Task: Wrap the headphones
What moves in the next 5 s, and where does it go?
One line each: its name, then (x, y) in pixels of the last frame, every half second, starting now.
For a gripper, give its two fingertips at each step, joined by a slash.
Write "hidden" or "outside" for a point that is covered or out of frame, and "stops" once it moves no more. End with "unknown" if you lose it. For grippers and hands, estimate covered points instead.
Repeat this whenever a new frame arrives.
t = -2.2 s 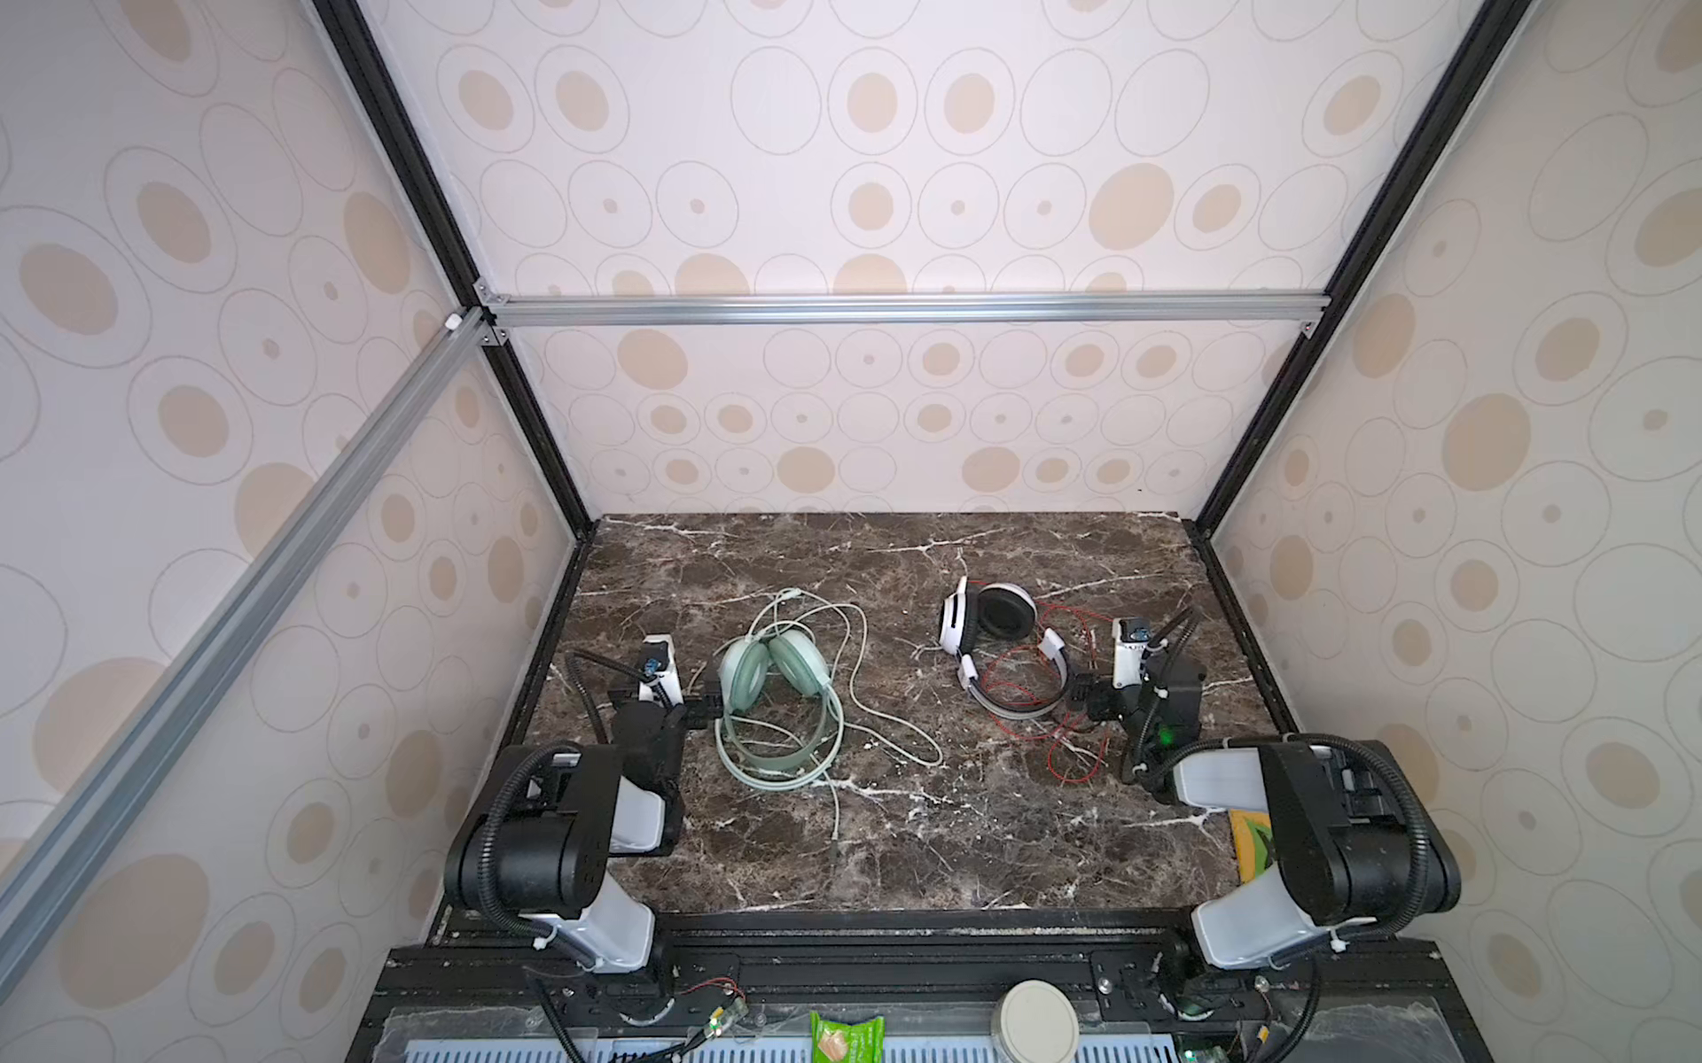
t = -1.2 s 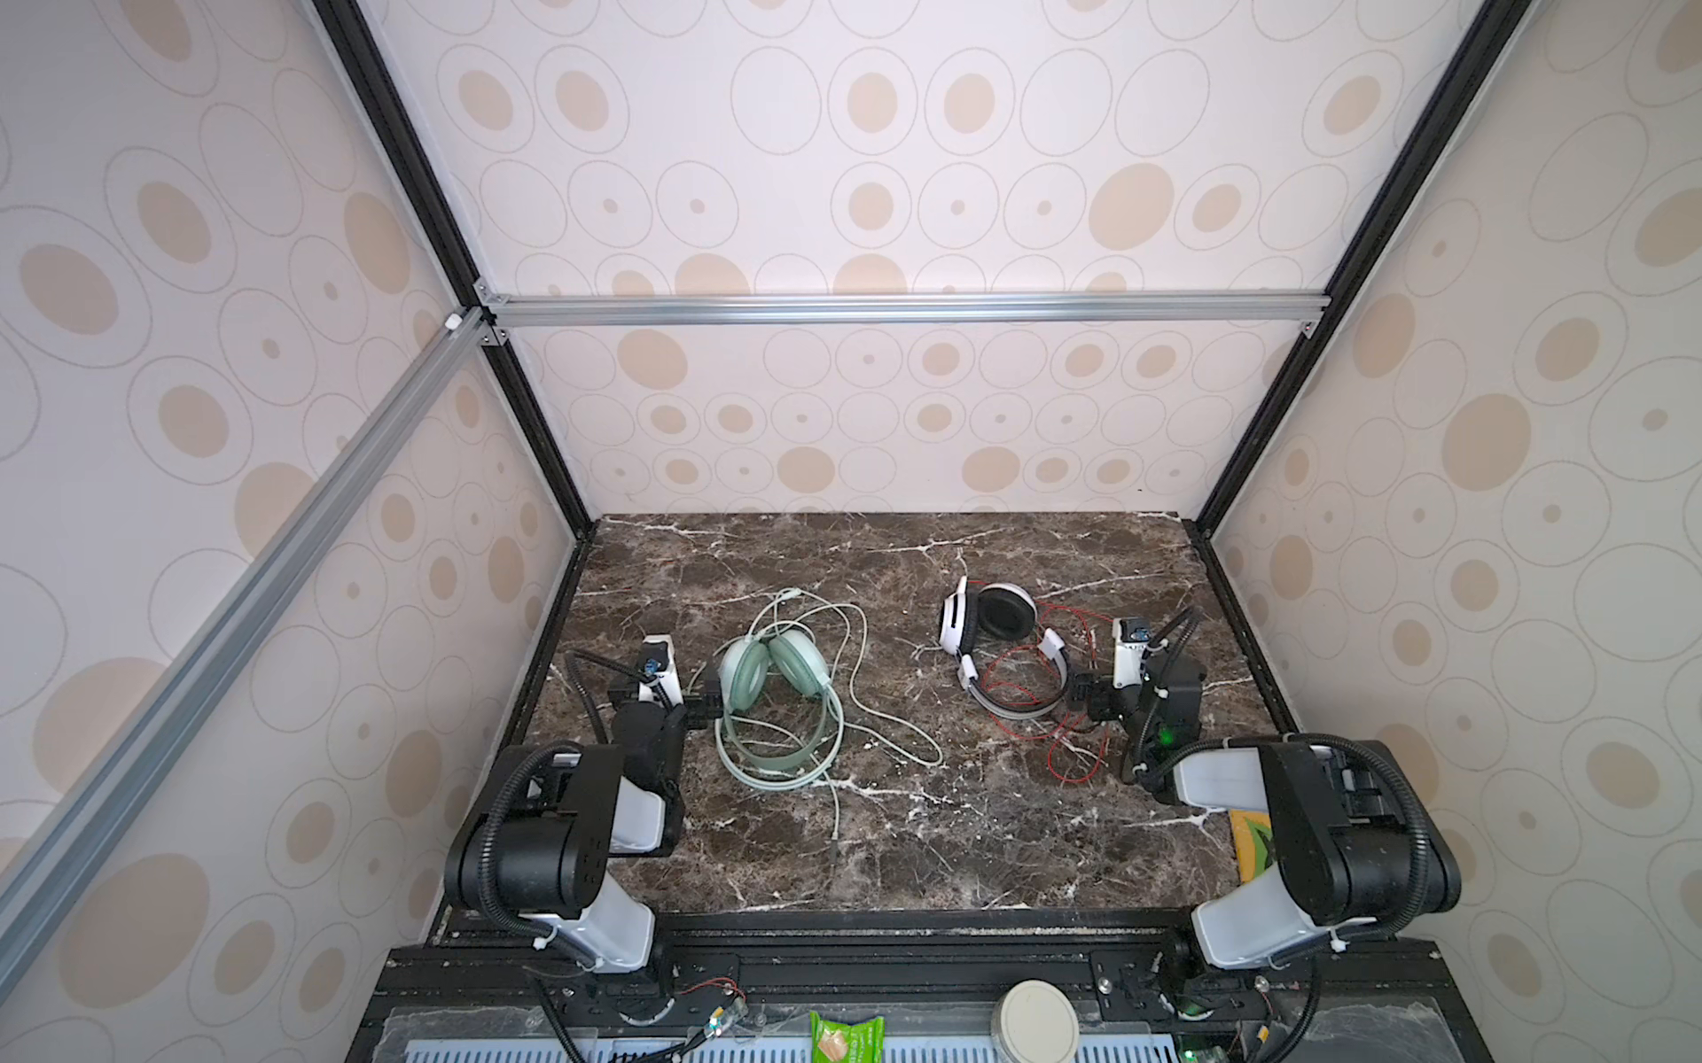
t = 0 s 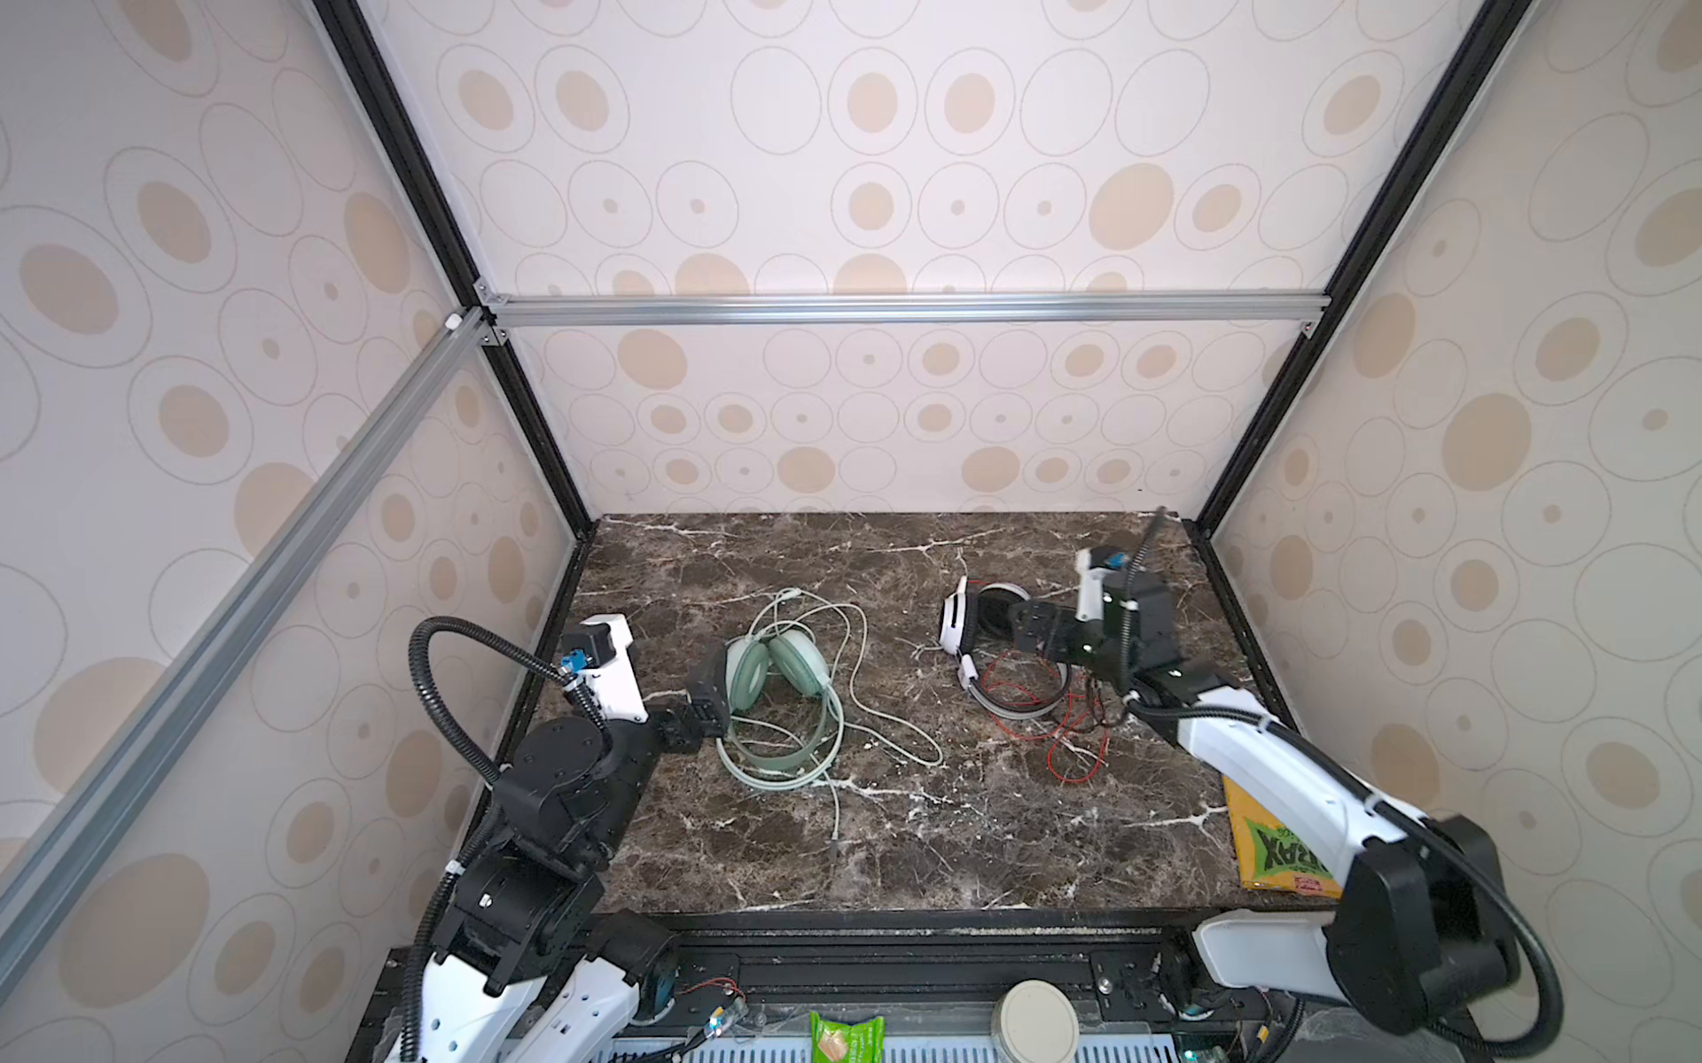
robot's left gripper: (648, 650)/(724, 646) (662, 693)/(734, 695) (641, 708)/(712, 706) (639, 709)/(710, 705) (717, 613)/(786, 615) (755, 576)/(809, 580) (769, 579)/(815, 587) (777, 584)/(794, 588) (782, 583)/(785, 584) (732, 613)/(735, 613) (739, 621)/(742, 621)
robot's right gripper: (1007, 610)/(1064, 618) (794, 675)/(836, 654) (773, 657)/(815, 633) (775, 664)/(818, 636) (827, 632)/(877, 611) (902, 695)/(952, 679) (899, 689)/(948, 674) (904, 706)/(953, 692) (901, 704)/(948, 690) (825, 676)/(871, 652) (766, 692)/(800, 659)

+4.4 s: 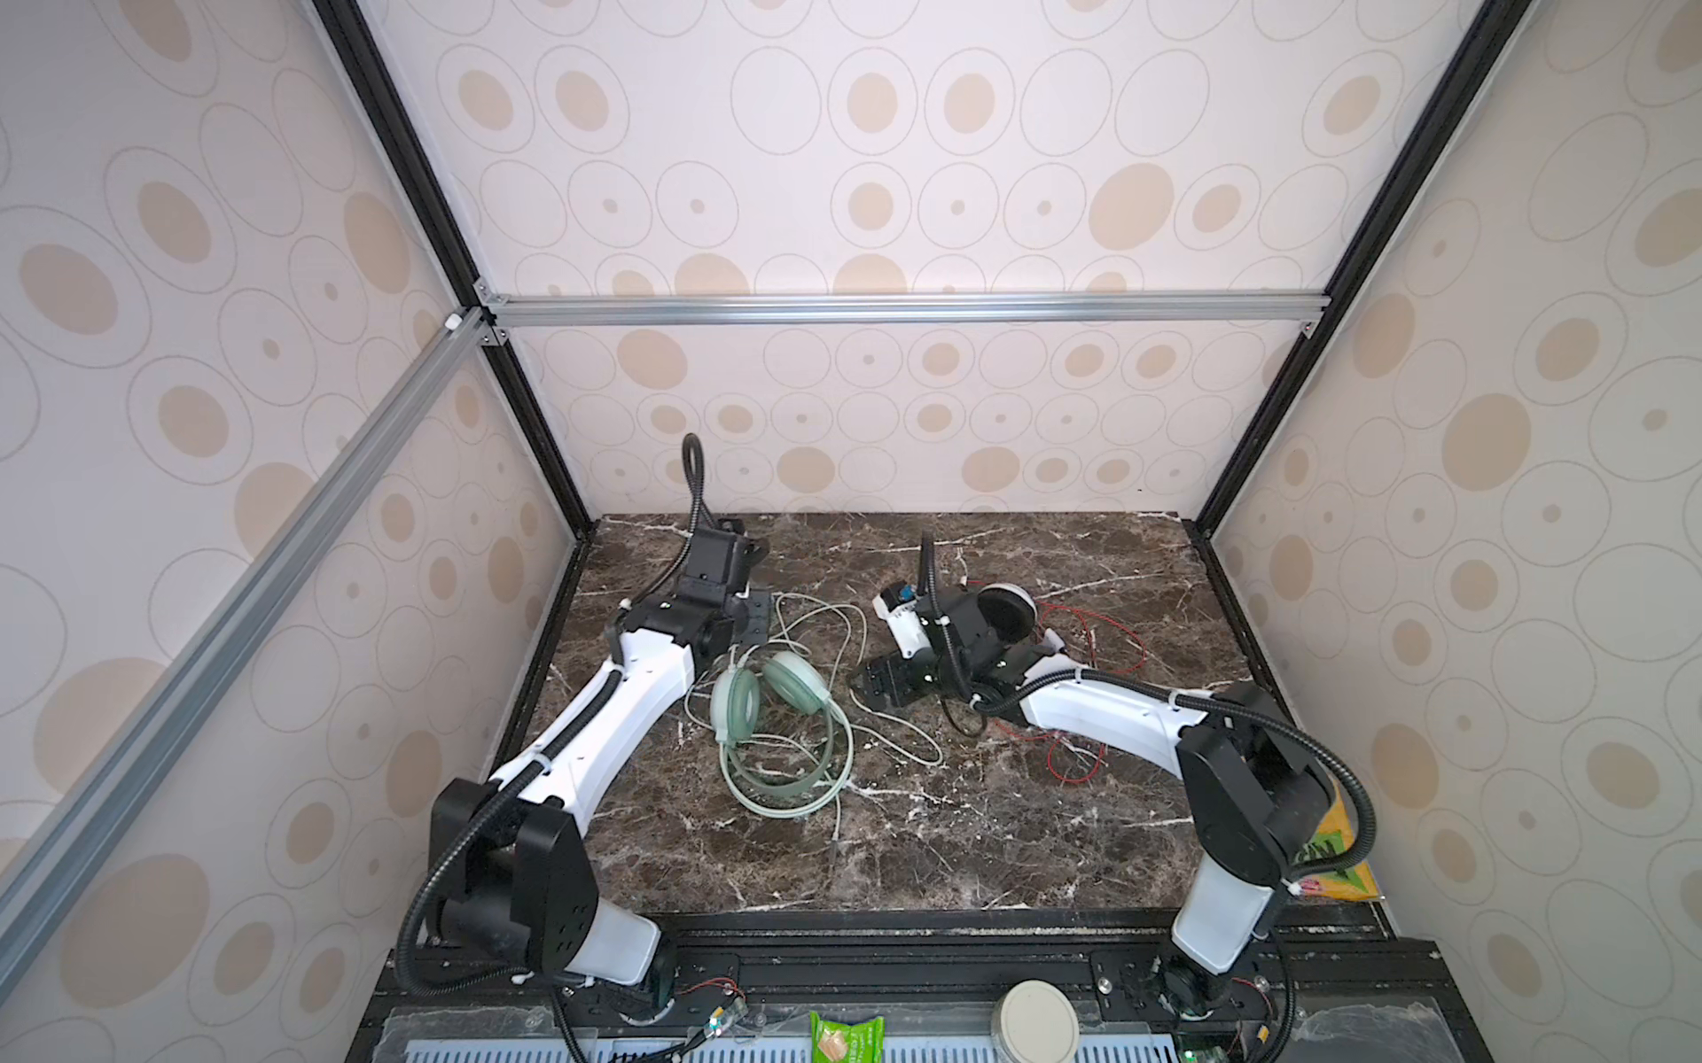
mint green headphones with cable: (782, 728) (783, 719) (784, 710) (792, 700) (804, 689) (814, 680) stops
robot's left gripper: (742, 608)/(745, 607) (737, 621)/(740, 621) (746, 612)/(749, 611) (764, 600)/(767, 600) (737, 632)/(742, 630) (708, 606)/(749, 590) (719, 587)/(762, 575) (757, 603)/(791, 580) (779, 615)/(800, 583) (805, 595)/(812, 582) (803, 599)/(804, 596)
robot's right gripper: (847, 679)/(892, 659) (768, 691)/(804, 657) (788, 673)/(801, 663) (832, 644)/(849, 638) (836, 643)/(853, 638) (848, 638)/(865, 634) (841, 636)/(881, 624) (850, 645)/(885, 636) (886, 666)/(921, 656) stops

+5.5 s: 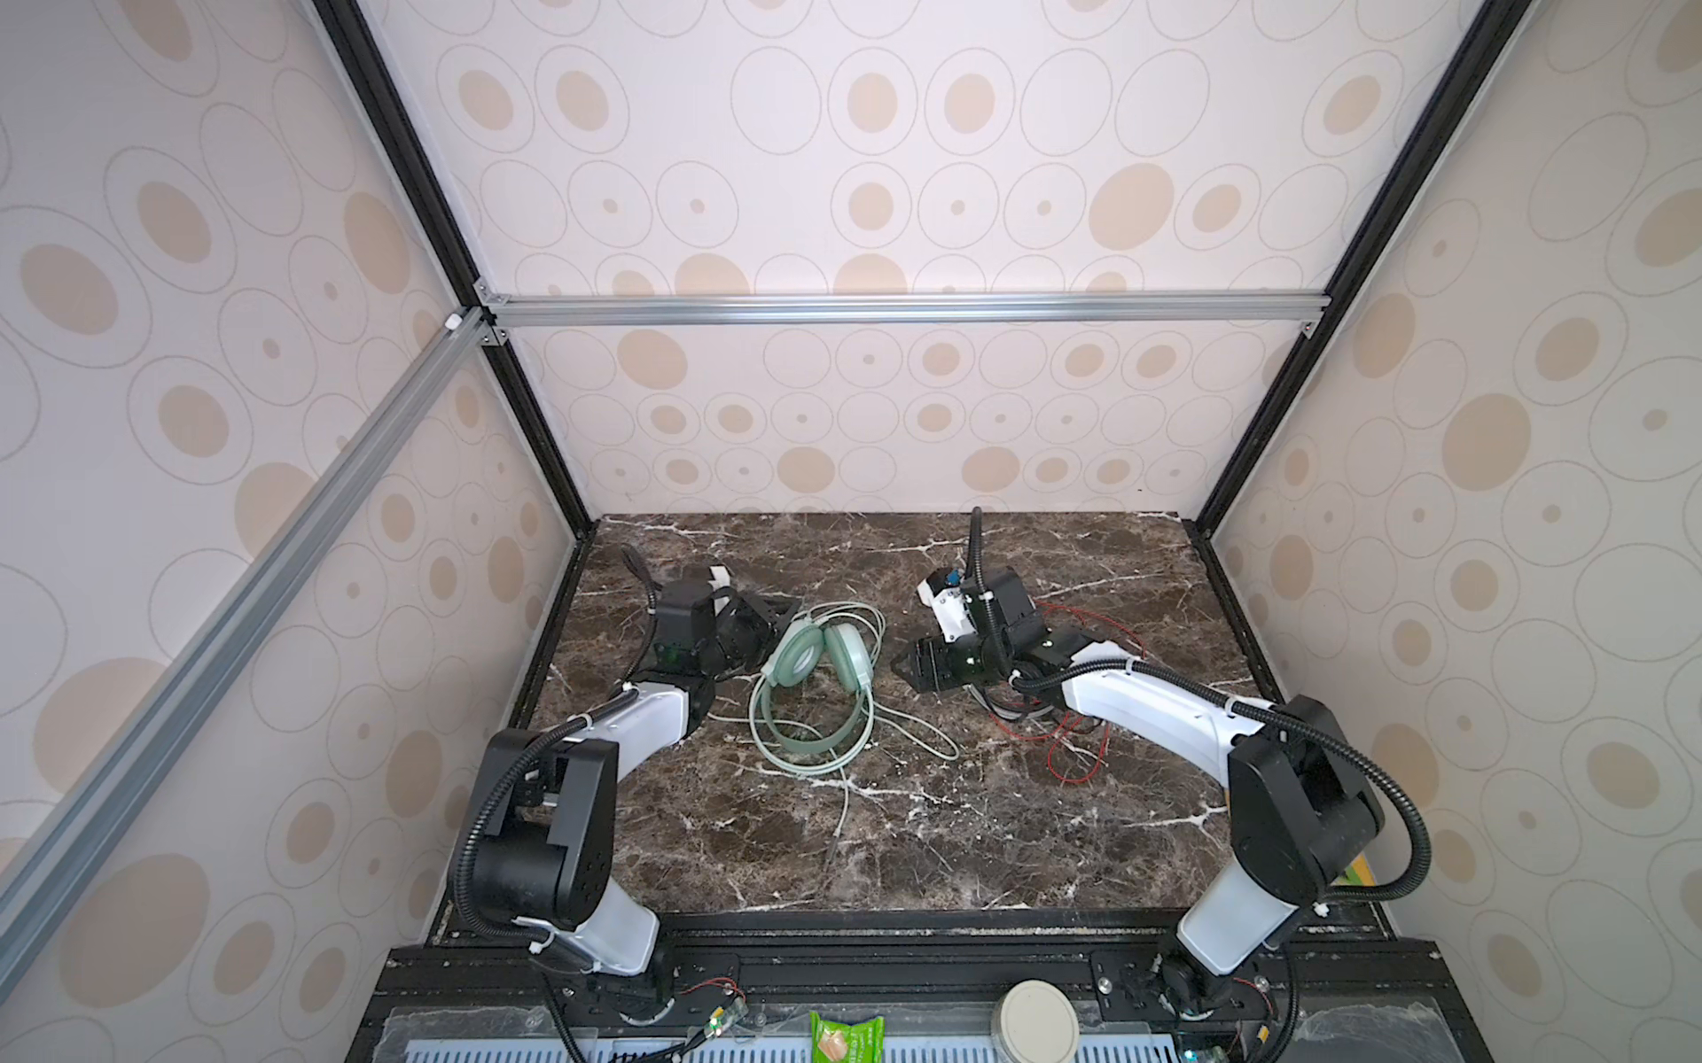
mint green headphones with cable: (814, 691) (814, 692) (814, 694) (814, 694) (814, 693) (819, 685) (832, 656) (843, 635) (854, 630) stops
robot's left gripper: (800, 608)/(802, 602) (804, 599)/(805, 591) (801, 597)/(802, 581) (675, 528)/(717, 502) (657, 586)/(711, 562) (672, 630)/(723, 606) (722, 706)/(767, 675) (763, 718)/(805, 671) (784, 708)/(828, 663) (799, 696)/(829, 666) (813, 693)/(833, 674)
robot's right gripper: (894, 664)/(926, 657) (891, 665)/(924, 658) (894, 672)/(928, 665) (856, 656)/(893, 640) (824, 661)/(862, 644) (844, 657)/(862, 651) (876, 616)/(895, 615) (884, 613)/(903, 613) (899, 610)/(919, 610) (908, 614)/(929, 614) (912, 612)/(933, 613)

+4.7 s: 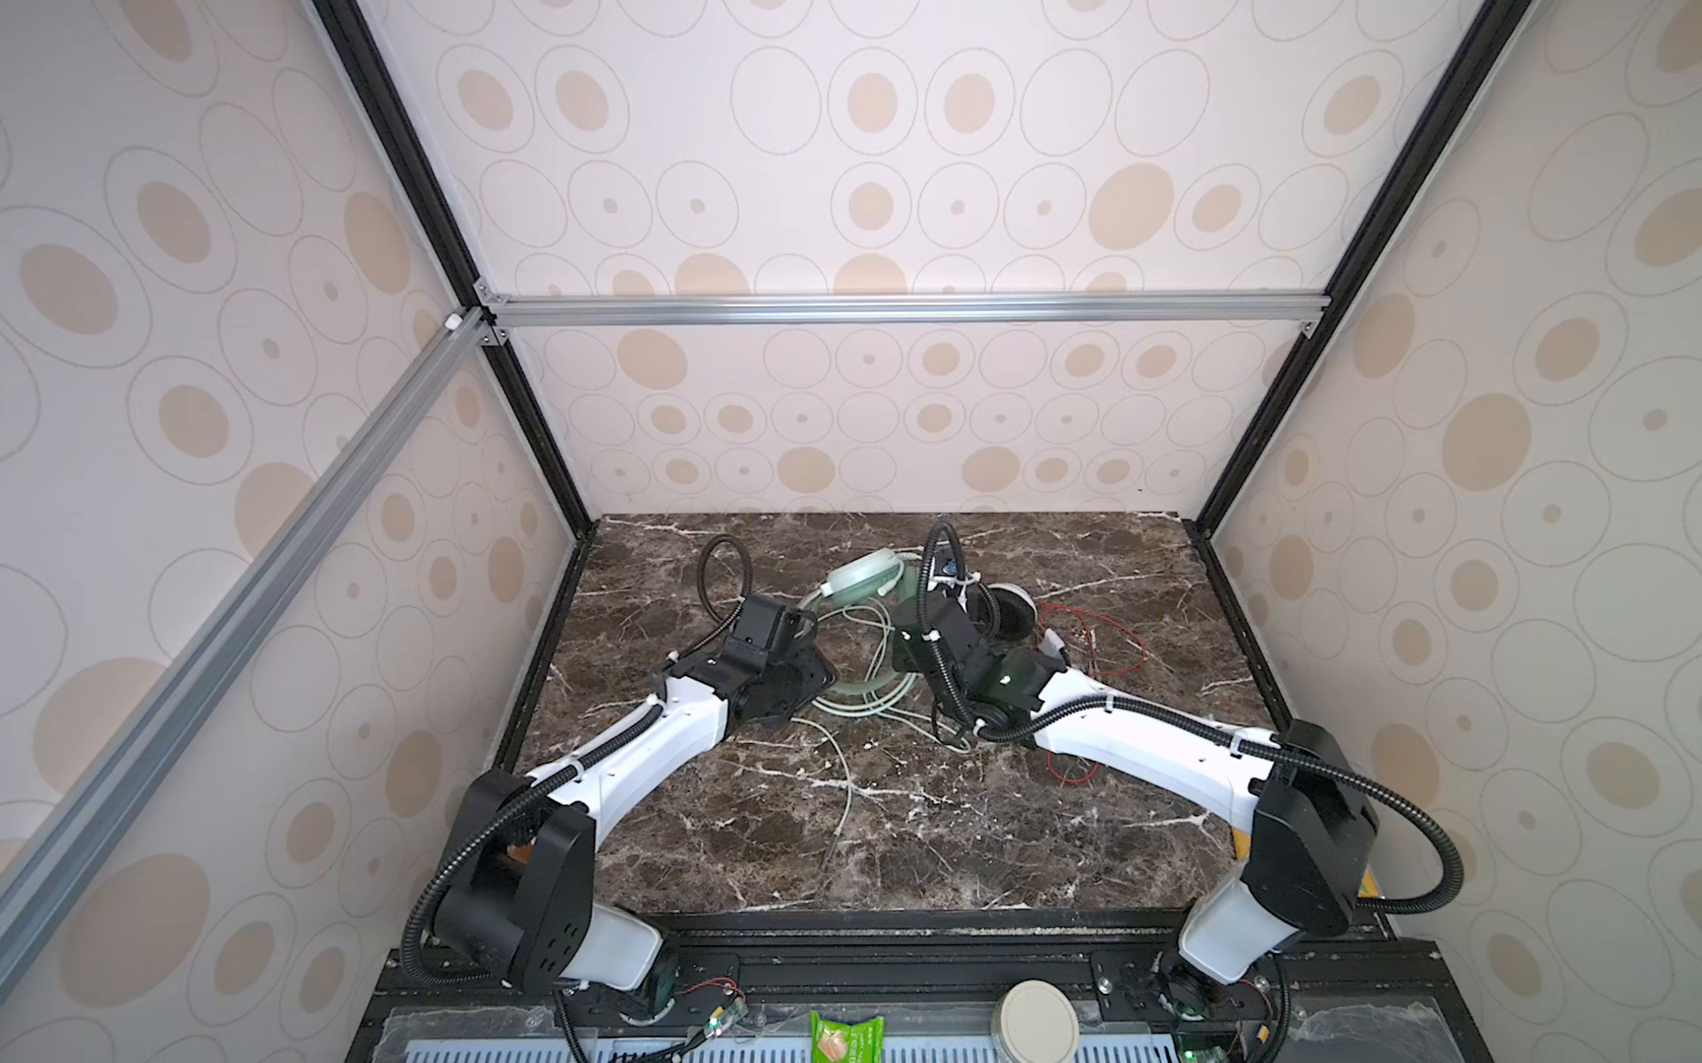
mint green headphones with cable: (862, 627) (865, 618) (832, 601) (794, 573) (773, 522) (761, 466) (749, 445) (734, 428) (737, 438) (766, 537) (809, 566)
robot's left gripper: (805, 698)/(835, 669) (819, 689)/(829, 679) (808, 677)/(810, 676) (737, 657)/(739, 656) (728, 592)/(729, 591) (750, 542)/(751, 541) (753, 530)/(754, 528) (750, 521)/(751, 519) (724, 530)/(725, 528) (681, 584)/(683, 583) (739, 588)/(741, 588)
robot's right gripper: (912, 611)/(932, 612) (915, 612)/(936, 613) (899, 605)/(947, 597) (973, 621)/(1002, 622) (907, 651)/(936, 648) (876, 648)/(901, 643) (863, 675)/(885, 663) (856, 649)/(867, 642) (898, 656)/(898, 655) (1004, 662)/(1004, 661) (980, 703)/(981, 703)

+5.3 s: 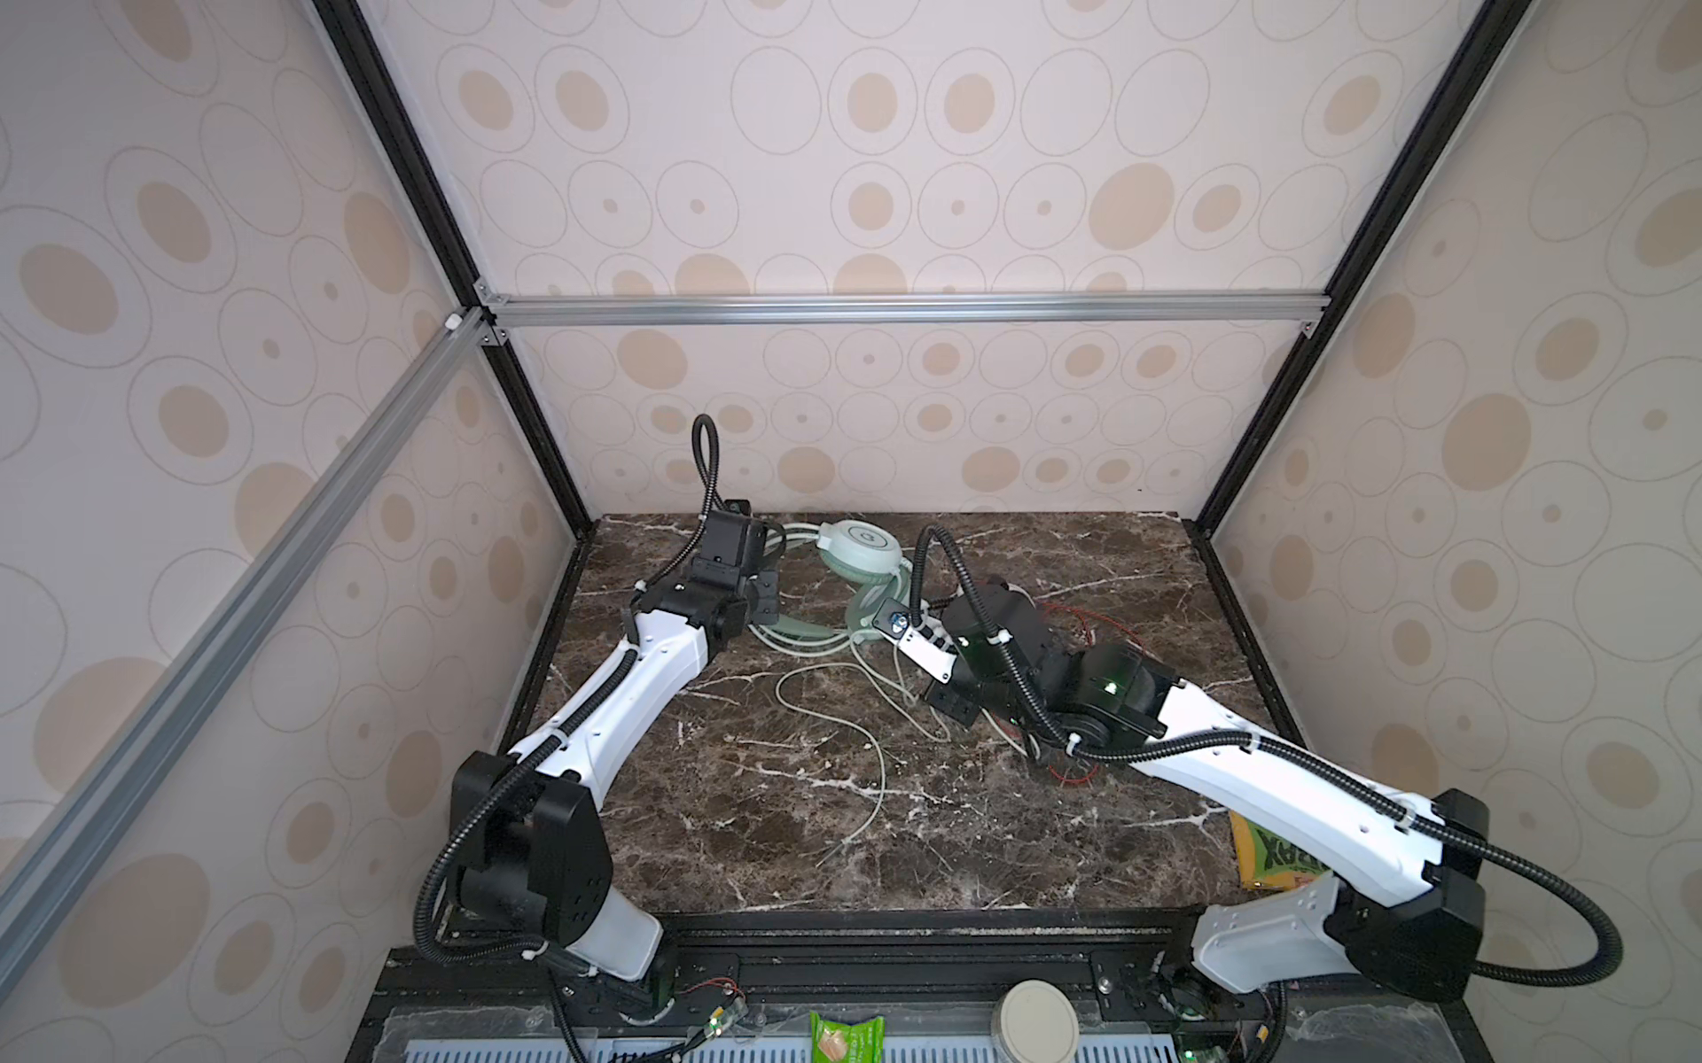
mint green headphones with cable: (838, 585) (850, 593) (862, 610) (886, 639) (895, 658) (903, 685) (896, 676) (875, 629) (852, 575) (805, 455) (812, 434)
robot's left gripper: (748, 586)/(750, 586) (770, 593)/(771, 593) (775, 603)/(777, 603) (820, 629)/(821, 629) (812, 649)/(813, 650) (818, 674)/(820, 674) (839, 712)/(841, 713) (849, 724)/(851, 725) (770, 576)/(772, 576) (740, 484)/(742, 483) (745, 460)/(747, 459)
robot's right gripper: (924, 645)/(924, 645) (951, 647)/(951, 647) (944, 624)/(945, 624) (958, 589)/(959, 588) (951, 584)/(952, 582) (912, 542)/(913, 541) (971, 510)/(972, 509) (963, 590)/(965, 589) (936, 614)/(962, 604) (947, 611)/(974, 599) (851, 626)/(874, 615)

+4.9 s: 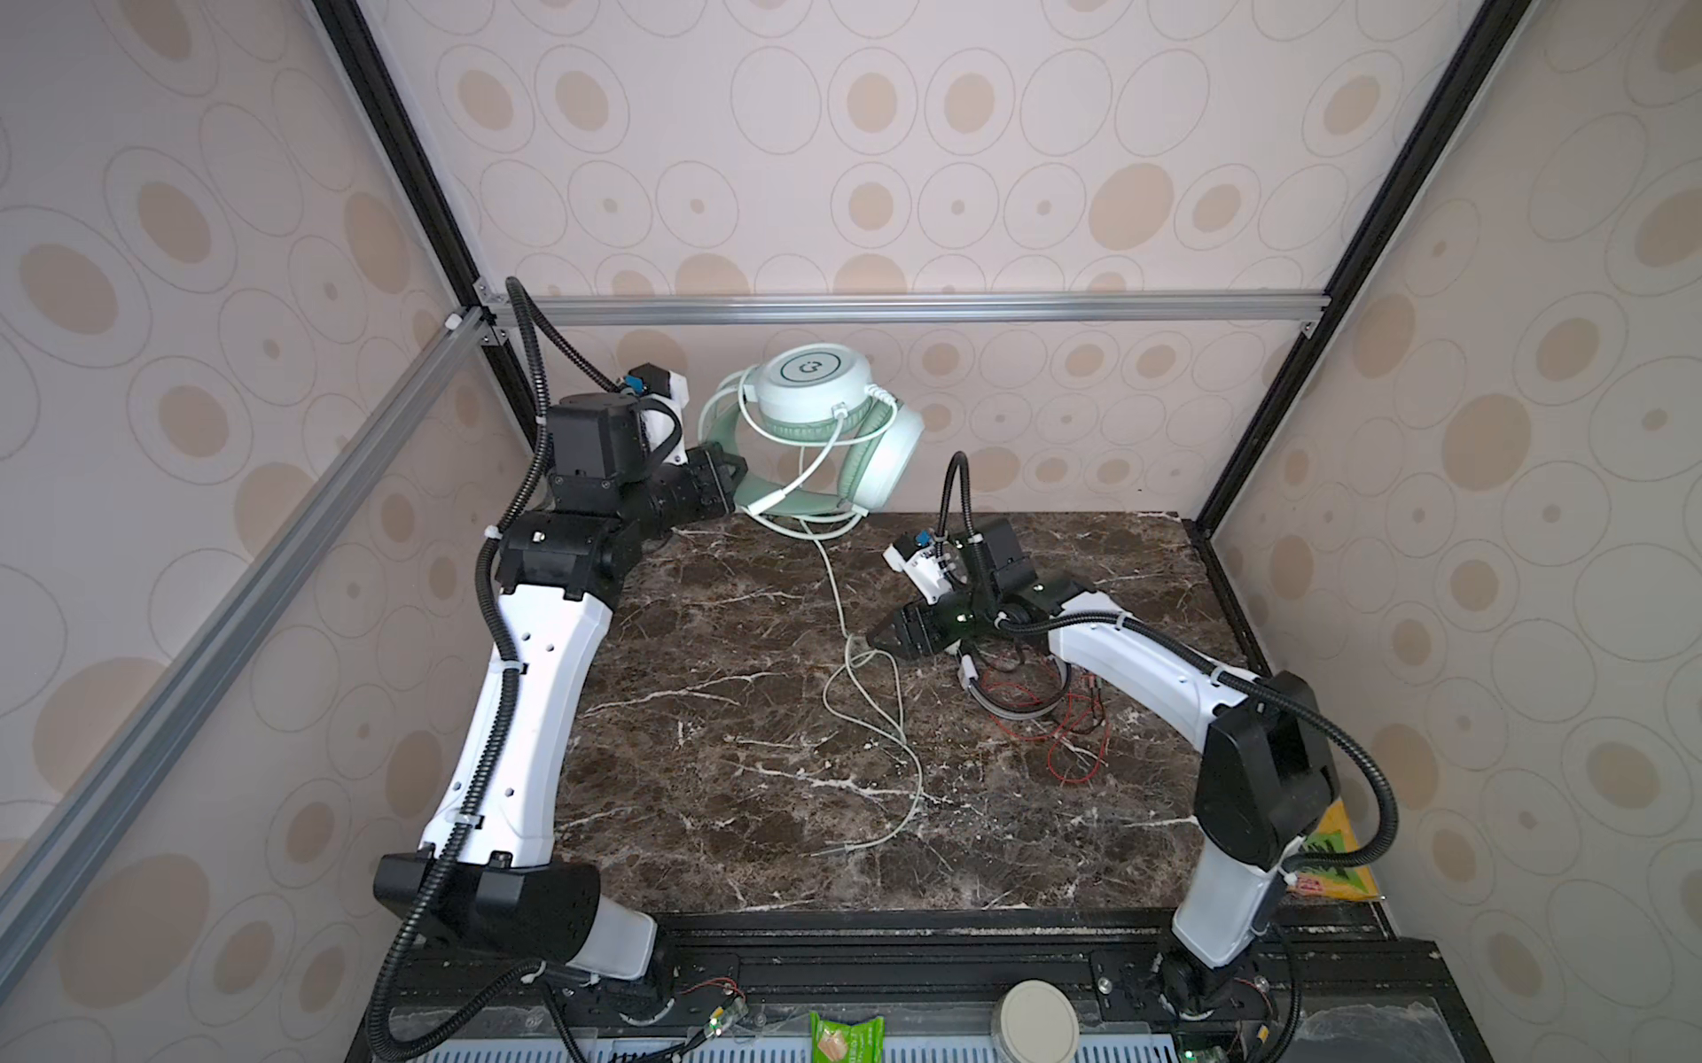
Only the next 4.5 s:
mint green headphones with cable: (811, 436) (814, 428) (814, 423) (796, 436) (761, 434) (750, 425) (737, 436) (754, 429) (763, 414) (771, 412)
robot's left gripper: (744, 466)/(746, 465) (742, 458)/(745, 458) (743, 453)/(744, 452) (724, 466)/(726, 466) (666, 461)/(668, 460) (687, 449)/(688, 449) (701, 440)/(702, 440) (721, 458)/(722, 458) (732, 449)/(733, 448) (733, 446)/(734, 446)
robot's right gripper: (870, 637)/(894, 624) (859, 661)/(884, 648) (865, 676)/(868, 673) (977, 558)/(978, 558) (938, 524)/(939, 525) (908, 539)/(913, 541) (917, 564)/(936, 569) (891, 653)/(906, 644) (805, 721)/(827, 703) (805, 689)/(806, 688)

